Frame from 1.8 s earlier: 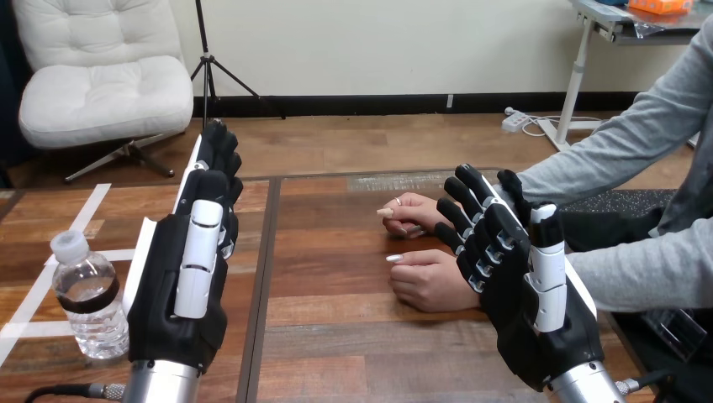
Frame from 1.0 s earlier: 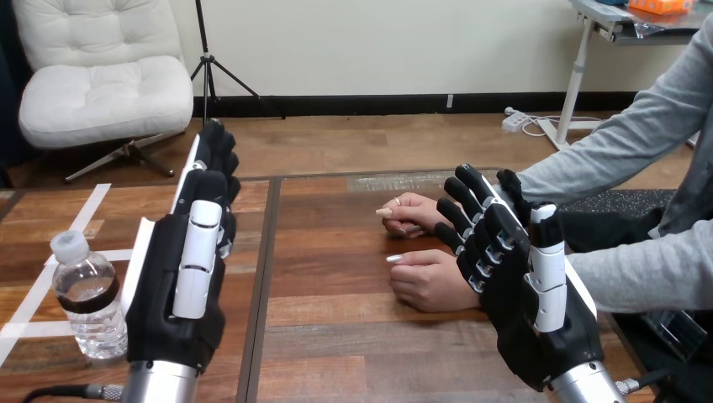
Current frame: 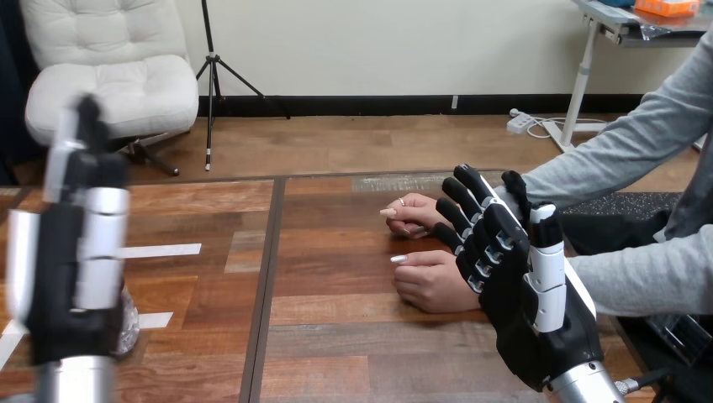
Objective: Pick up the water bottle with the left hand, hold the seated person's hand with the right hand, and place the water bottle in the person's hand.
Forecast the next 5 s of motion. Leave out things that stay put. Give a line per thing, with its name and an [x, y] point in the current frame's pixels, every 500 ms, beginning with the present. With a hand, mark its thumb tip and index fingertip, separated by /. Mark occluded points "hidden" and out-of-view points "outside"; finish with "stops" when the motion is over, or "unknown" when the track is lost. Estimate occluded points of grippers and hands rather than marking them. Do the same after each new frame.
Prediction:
left robot hand: [109, 157]/[86, 98] [49, 148]/[13, 73] [21, 141]/[0, 67] [14, 146]/[0, 75] [6, 152]/[0, 84] [19, 161]/[0, 95] [72, 179]/[0, 110] [121, 202]/[1, 125] [155, 227]/[2, 139] [160, 236]/[14, 154] [166, 249]/[27, 171]

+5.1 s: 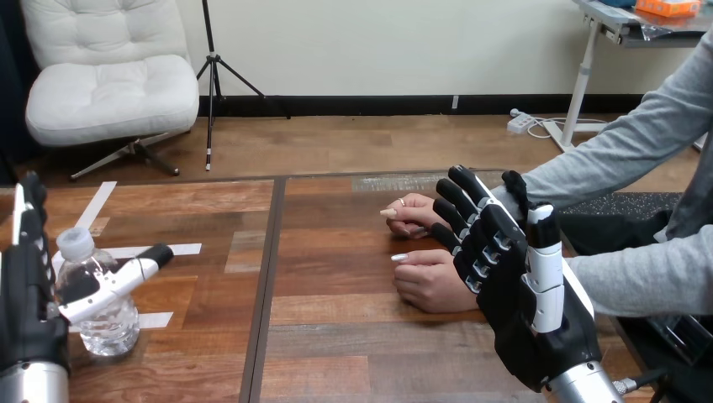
left robot hand: [167, 252]/[30, 175] [167, 264]/[33, 189] [166, 268]/[36, 201] [165, 272]/[39, 213] [163, 273]/[39, 225] [163, 269]/[43, 233] [164, 263]/[49, 238] [165, 262]/[52, 244] [164, 263]/[53, 252] [163, 265]/[52, 257] [143, 266]/[53, 258]

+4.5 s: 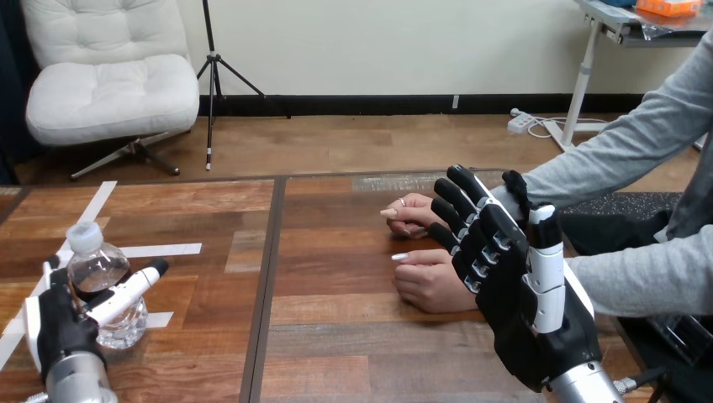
clear plastic water bottle: [106, 288] [94, 287] [83, 286] [78, 286] [84, 288] [89, 289] [91, 289] [96, 291] [105, 294] [106, 288] [109, 278]
left robot hand: [163, 265]/[52, 257] [143, 266]/[53, 258] [123, 268]/[53, 260] [113, 268]/[57, 261] [117, 266]/[65, 261] [120, 264]/[74, 262] [123, 263]/[75, 261] [130, 265]/[81, 261] [141, 271]/[92, 262] [144, 266]/[94, 253] [148, 256]/[96, 239]

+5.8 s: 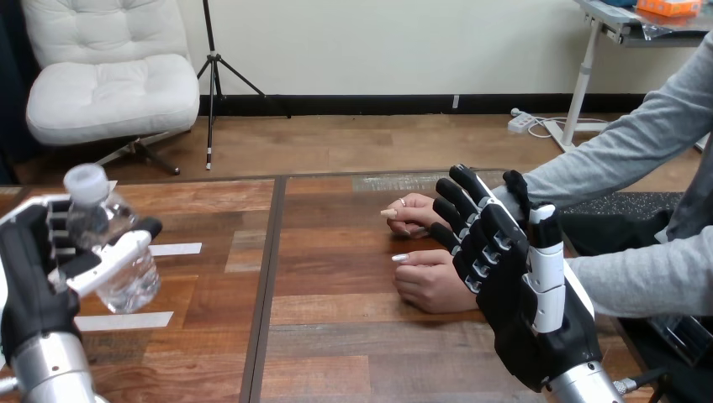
clear plastic water bottle: [113, 242] [125, 231] [137, 236] [142, 241] [143, 242] [144, 243] [145, 245] stops
left robot hand: [156, 225]/[100, 200] [172, 215]/[112, 187] [184, 223]/[124, 194] [188, 227]/[127, 198] [189, 228]/[129, 199] [191, 229]/[131, 200] [192, 232]/[132, 202] [193, 236]/[133, 206] stops
right robot hand: [541, 212]/[455, 169] [525, 215]/[447, 172] [493, 226]/[436, 176] [489, 221]/[445, 166] [475, 223]/[446, 157] [470, 232]/[450, 166] [465, 249]/[455, 183] [460, 270]/[459, 202] [463, 278]/[463, 208] [468, 283]/[465, 209] [475, 289]/[467, 213]

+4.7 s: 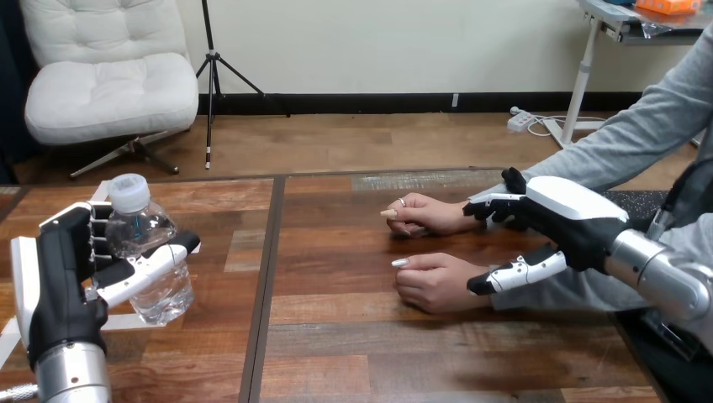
right robot hand: [470, 285]/[465, 209] [478, 292]/[469, 215] [488, 306]/[474, 225] [496, 313]/[481, 233] [502, 321]/[488, 242] [509, 327]/[496, 252] [514, 329]/[501, 256] [509, 328]/[497, 257] [493, 324]/[485, 256] [473, 321]/[468, 255] [468, 319]/[464, 255]

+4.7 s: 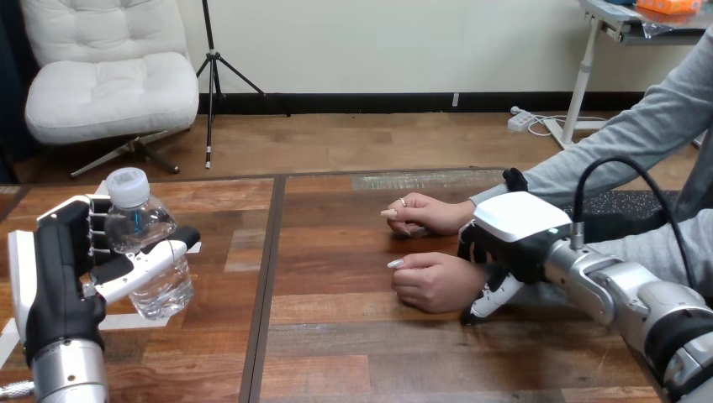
right robot hand: [465, 319]/[461, 254] [470, 318]/[466, 255] [475, 317]/[471, 257] [479, 318]/[477, 258] [487, 322]/[481, 258] [490, 323]/[481, 258] [490, 323]/[481, 257] [496, 322]/[483, 256] [498, 319]/[485, 253] [501, 317]/[487, 249] [501, 312]/[488, 246]
person's left hand: [389, 265]/[394, 277] [388, 265]/[394, 277] [388, 265]/[393, 277] [388, 265]/[393, 277] [388, 265]/[393, 277] [387, 266]/[392, 278] [385, 267]/[391, 279] [383, 268]/[390, 281] [378, 271]/[385, 282] [372, 274]/[381, 284] [371, 270]/[379, 280]

